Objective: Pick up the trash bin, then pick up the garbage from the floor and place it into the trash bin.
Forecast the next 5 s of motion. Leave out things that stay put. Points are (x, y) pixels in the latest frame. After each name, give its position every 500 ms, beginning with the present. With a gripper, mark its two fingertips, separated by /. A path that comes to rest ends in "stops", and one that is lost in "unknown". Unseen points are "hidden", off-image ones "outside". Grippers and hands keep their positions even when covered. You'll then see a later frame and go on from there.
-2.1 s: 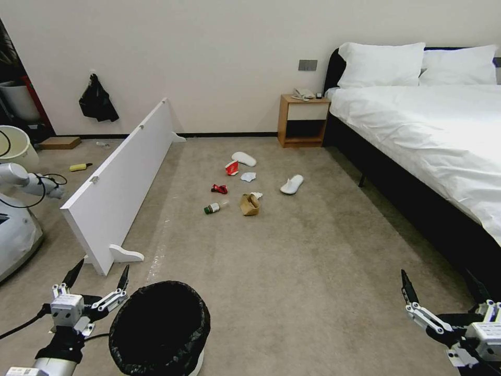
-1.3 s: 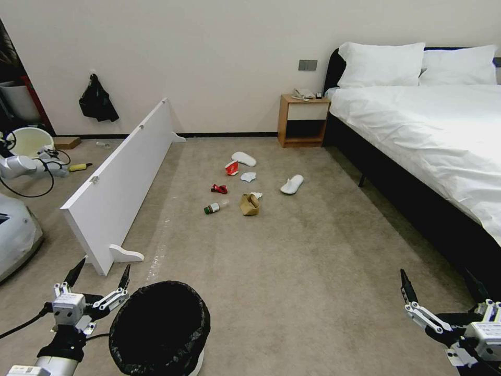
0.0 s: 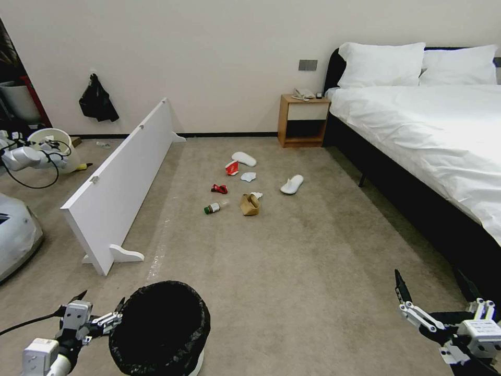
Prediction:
trash bin with black liner: (160, 332) (160, 332) (157, 333) (157, 335) (157, 331) (153, 314) (154, 303) (162, 327) (172, 329) stops
robot's left gripper: (84, 292)/(124, 298) (91, 327)/(128, 329) (98, 332)/(132, 334) (113, 331)/(129, 332) (123, 330)/(126, 330) (116, 288)/(117, 288) (116, 287)/(117, 287) (126, 304)/(127, 304) (132, 313)/(134, 313) (135, 310)/(136, 310) (134, 310)/(135, 310)
robot's right gripper: (458, 272)/(399, 275) (445, 275)/(390, 278) (441, 277)/(386, 280) (441, 276)/(386, 279) (439, 276)/(386, 279) (446, 279)/(391, 280) (474, 302)/(412, 298) (476, 316)/(415, 311) (476, 312)/(414, 310) (484, 314)/(420, 310) (478, 315)/(415, 312)

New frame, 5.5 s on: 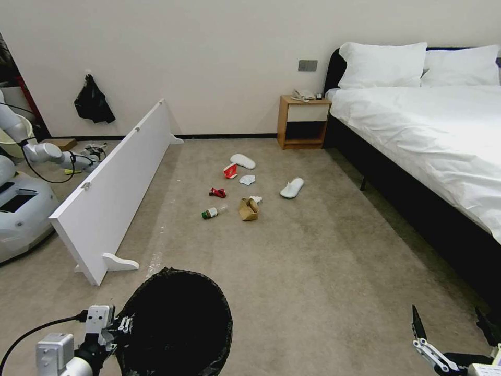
brown paper bag: (248, 209) (249, 214) (249, 222) (249, 232) (249, 244) (248, 260) (248, 276) (249, 296) (250, 318) (251, 326) (253, 326)
plastic bottle with green cap: (214, 211) (214, 216) (213, 224) (211, 234) (208, 247) (205, 262) (203, 272) hidden hidden hidden hidden

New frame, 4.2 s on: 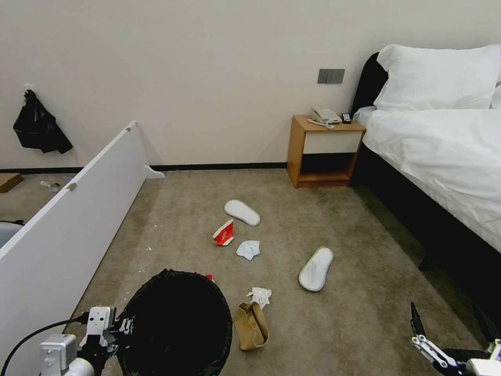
trash bin with black liner: (174, 327) (174, 329) (174, 329) (174, 329) (174, 331) (172, 333) (168, 341) (163, 347) stops
brown paper bag: (251, 326) (251, 326) (255, 325) (270, 325) (280, 325) stops
robot's left gripper: (134, 310)/(135, 311) (134, 312)/(135, 312) (134, 312)/(135, 312) (134, 312)/(135, 312) (134, 313)/(135, 313) (133, 315)/(134, 315) (128, 325)/(129, 325) (119, 335)/(120, 335) (112, 340)/(114, 340) (114, 338)/(116, 338) (116, 337)/(118, 337)
robot's right gripper: (475, 310)/(413, 308) (479, 312)/(416, 309) (478, 311)/(416, 309) (477, 310)/(415, 308) (472, 310)/(412, 309) (439, 315)/(396, 302) (398, 315)/(364, 313) (322, 307)/(298, 304) (285, 318)/(261, 314) (302, 320)/(276, 318) (311, 321)/(285, 319)

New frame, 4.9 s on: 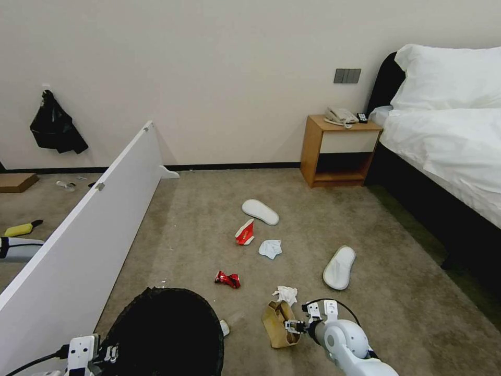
trash bin with black liner: (163, 347) (165, 347) (167, 346) (169, 346) (189, 336) (210, 328) (206, 329) (203, 330) (188, 327) (174, 325) (175, 325)
brown paper bag: (281, 325) (288, 317) (296, 308) (303, 300) (285, 251) (242, 215) (216, 292) (205, 343) (190, 345) (176, 341) (177, 342)
robot's left gripper: (116, 337)/(118, 337) (115, 338)/(117, 337) (117, 337)/(118, 337) (122, 336)/(123, 336) (150, 320)/(151, 320) (173, 309)/(174, 309) (167, 312)/(168, 312) (166, 313)/(167, 313) (143, 308)/(144, 308) (132, 308)/(133, 308) (132, 310)/(133, 310)
robot's right gripper: (311, 319)/(285, 317) (305, 328)/(283, 326) (301, 332)/(293, 331) (308, 319)/(308, 319) (336, 257)/(336, 257) (261, 220)/(261, 220) (217, 261)/(217, 261) (219, 271)/(207, 287) (285, 234)/(262, 241) (323, 268)/(298, 274) (286, 271)/(275, 297)

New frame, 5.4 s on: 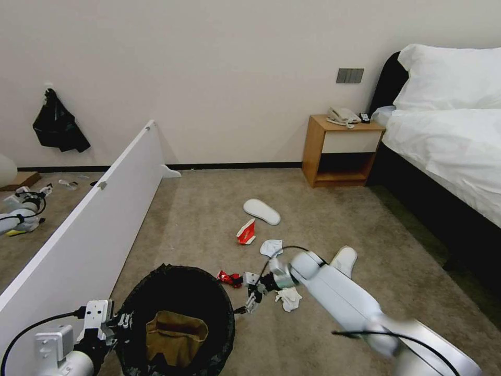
trash bin with black liner: (175, 323) (177, 321) (178, 320) (178, 320) (179, 320) (180, 321) (190, 322) (197, 323) stops
brown paper bag: (176, 339) (178, 336) (179, 334) (179, 334) (181, 334) (183, 336) (193, 338) (199, 340) (201, 342) (202, 344) (210, 339)
plastic bottle with green cap: hidden hidden hidden hidden hidden (231, 293) (235, 247) (234, 208) (214, 230) (190, 267) (190, 352)
robot's left gripper: (133, 306)/(134, 306) (133, 304)/(135, 304) (133, 303)/(135, 303) (134, 302)/(135, 302) (135, 303)/(136, 303) (135, 303)/(137, 303) (152, 303)/(153, 303) (159, 302)/(160, 302) stops
robot's right gripper: (233, 285)/(234, 313) (234, 297)/(237, 324) (237, 312)/(239, 339) (239, 313)/(239, 339) (239, 321)/(239, 332) (237, 304)/(235, 313) (252, 247)/(247, 253) (251, 222)/(246, 231) (192, 258)/(191, 273) (194, 274)/(193, 293) (197, 262)/(197, 305)

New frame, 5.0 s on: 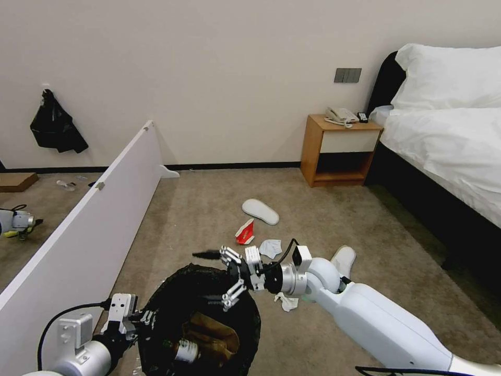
robot's left gripper: (159, 305)/(160, 305) (159, 305)/(160, 305) (159, 305)/(160, 305) (156, 306)/(157, 306) (153, 306)/(154, 306) (154, 308)/(155, 308) (155, 307)/(156, 307) (155, 307)/(156, 307) (156, 307)/(157, 307) (155, 308)/(156, 308) (144, 307)/(145, 307)
robot's right gripper: (197, 262)/(197, 305) (248, 199)/(224, 211) (340, 233)/(311, 236) (415, 278)/(375, 276) (414, 308)/(372, 308) (403, 309)/(362, 310) (401, 309)/(360, 311) (400, 308)/(360, 310) (399, 307)/(359, 309) (397, 306)/(357, 309) (386, 291)/(350, 296)

